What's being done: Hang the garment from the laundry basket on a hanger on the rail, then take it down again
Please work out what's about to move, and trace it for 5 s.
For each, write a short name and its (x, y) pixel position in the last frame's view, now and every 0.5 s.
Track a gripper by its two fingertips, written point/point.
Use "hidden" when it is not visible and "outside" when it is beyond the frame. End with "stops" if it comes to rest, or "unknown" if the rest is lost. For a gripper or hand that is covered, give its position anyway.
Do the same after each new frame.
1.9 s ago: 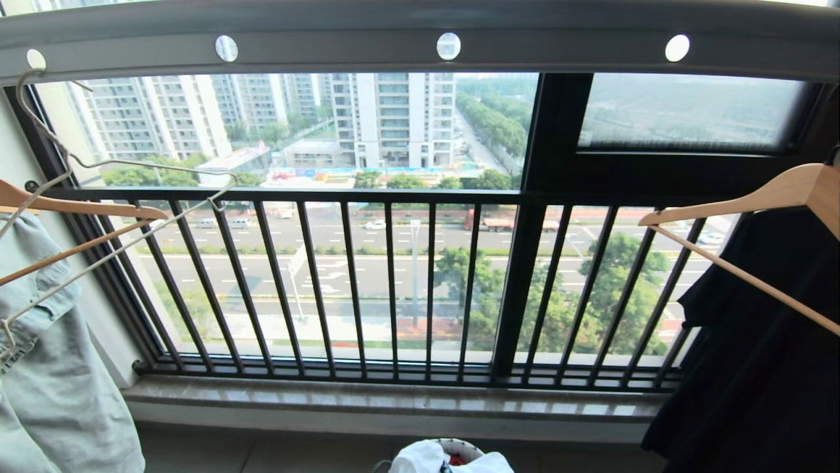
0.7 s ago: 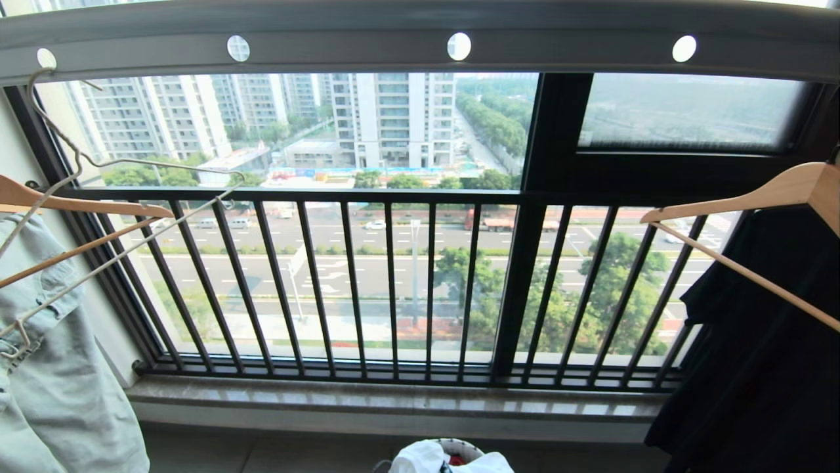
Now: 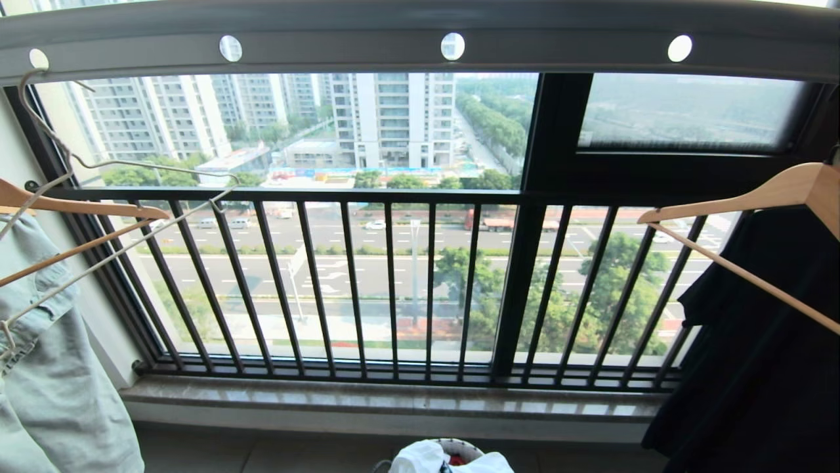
robot's left gripper: outside outside outside outside outside outside outside outside/(15, 243) outside/(38, 237) (7, 235)/(55, 244) (36, 236)/(80, 248)

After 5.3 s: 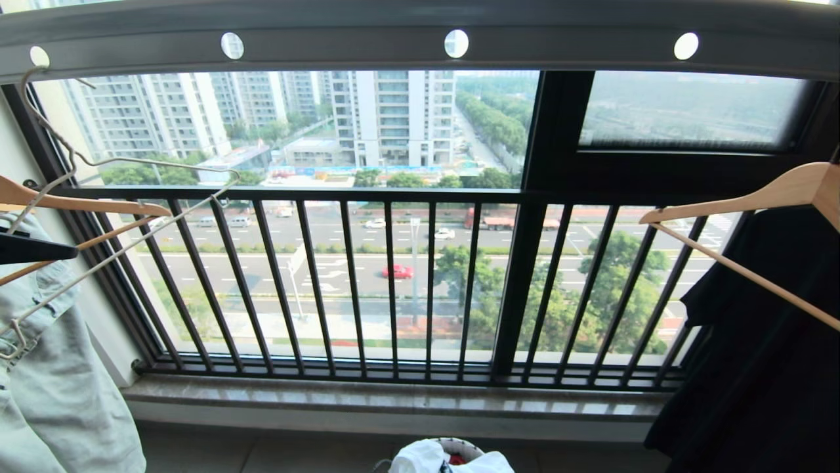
beige wire hanger: (87, 209) (80, 208) (80, 208) (100, 208) (95, 197) (89, 193) (84, 190) (78, 188) (73, 188) (67, 187) (48, 169)
robot's left gripper: (37, 239)/(84, 252) (46, 244)/(90, 256) (60, 247)/(73, 251) (64, 248)/(67, 249) (49, 242)/(52, 243) (31, 241)/(34, 242) (18, 237)/(22, 238) (9, 254)/(13, 255) (10, 261)/(14, 262) (7, 254)/(12, 254) outside/(4, 242)

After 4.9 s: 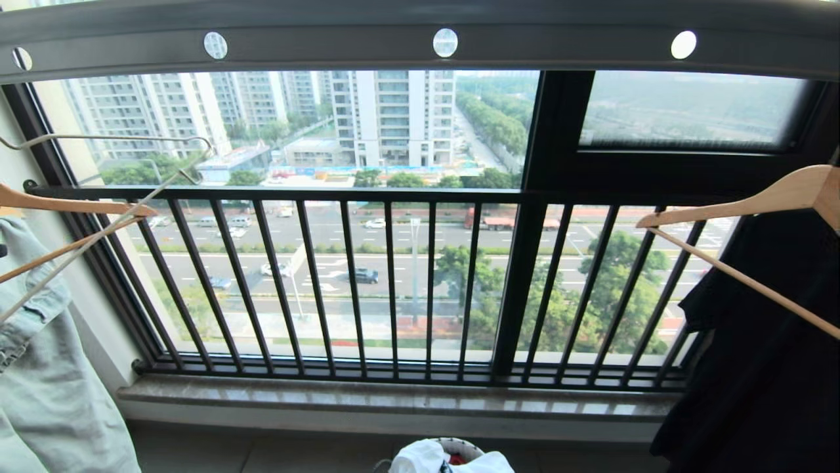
beige wire hanger: (55, 181) (42, 154) (85, 204) (182, 257) (258, 330) (282, 350) (286, 353) (290, 356) (293, 359) stops
robot's left gripper: (5, 251)/(9, 250) outside (40, 249)/(44, 248) (173, 299)/(176, 301) (229, 366)/(230, 370) (250, 379)/(251, 384) (256, 388)/(257, 392) stops

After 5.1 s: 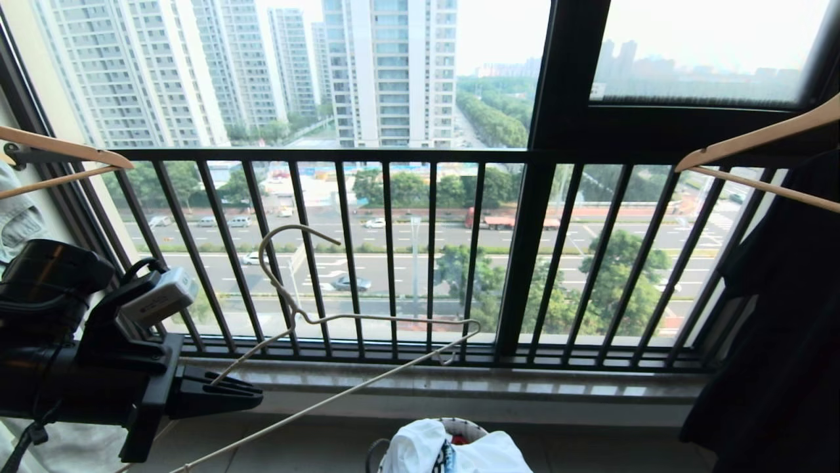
beige wire hanger: (297, 361) (297, 361) (297, 361) (297, 361) (297, 360) (297, 357) (297, 353) (297, 352) (296, 349) (294, 344) (293, 341)
white printed T-shirt: (451, 453) (453, 447) (455, 440) (457, 429) (458, 420) (459, 415) (460, 411) (461, 409) (462, 403) (463, 392) (465, 384)

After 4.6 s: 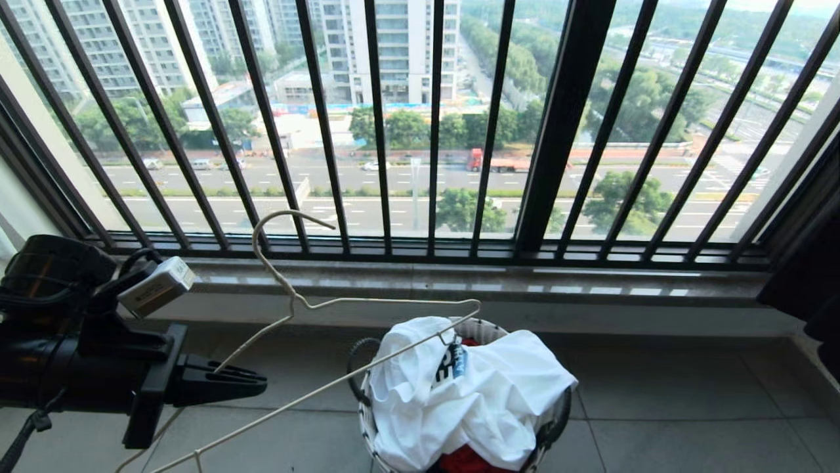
beige wire hanger: (294, 343) (292, 341) (291, 340) (287, 336) (276, 326) (264, 314) (256, 305) (247, 297) (236, 290) (220, 275) (199, 252)
white printed T-shirt: (463, 390) (466, 383) (470, 375) (473, 370) stops
robot's left gripper: (265, 378)/(265, 382) (264, 376)/(264, 380) (263, 376)/(263, 380) (261, 376)/(262, 380) (249, 365)/(249, 369) (235, 345)/(236, 348) (233, 338)/(233, 341) (229, 337)/(230, 340) (221, 333)/(221, 335) (205, 317)/(205, 319) (184, 301)/(185, 303)
robot's right gripper: outside outside outside outside outside outside outside outside outside (724, 314)/(725, 313) (545, 296)/(547, 296)

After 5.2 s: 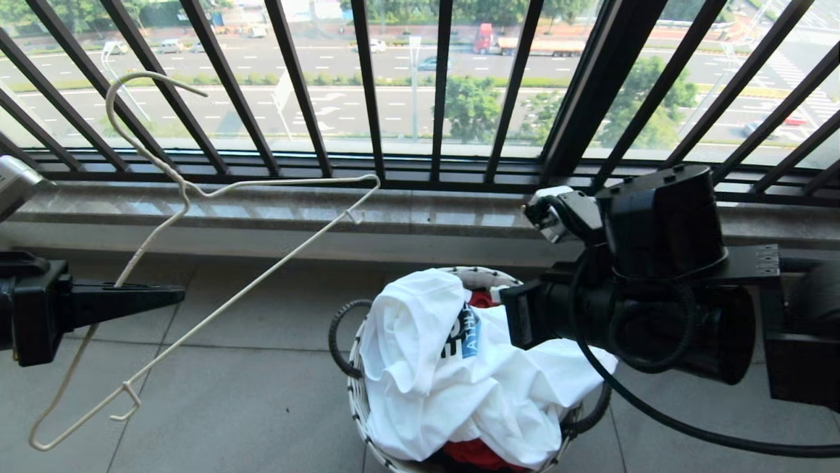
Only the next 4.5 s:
beige wire hanger: (192, 242) (180, 228) (165, 214) (146, 204) (131, 197) (125, 193) stops
robot's left gripper: (180, 290)/(180, 292) (171, 277)/(172, 278) (156, 263)/(157, 263) (130, 248)/(131, 249) (124, 245)/(125, 245) (117, 243)/(118, 243) stops
robot's right gripper: (496, 299)/(497, 299) (436, 316)/(442, 313) (393, 328)/(435, 307) (394, 331)/(441, 297) (400, 330)/(448, 290) (420, 322)/(469, 282) (441, 299)/(495, 260) (437, 298)/(491, 260) (428, 307)/(479, 269) (425, 317)/(475, 278)

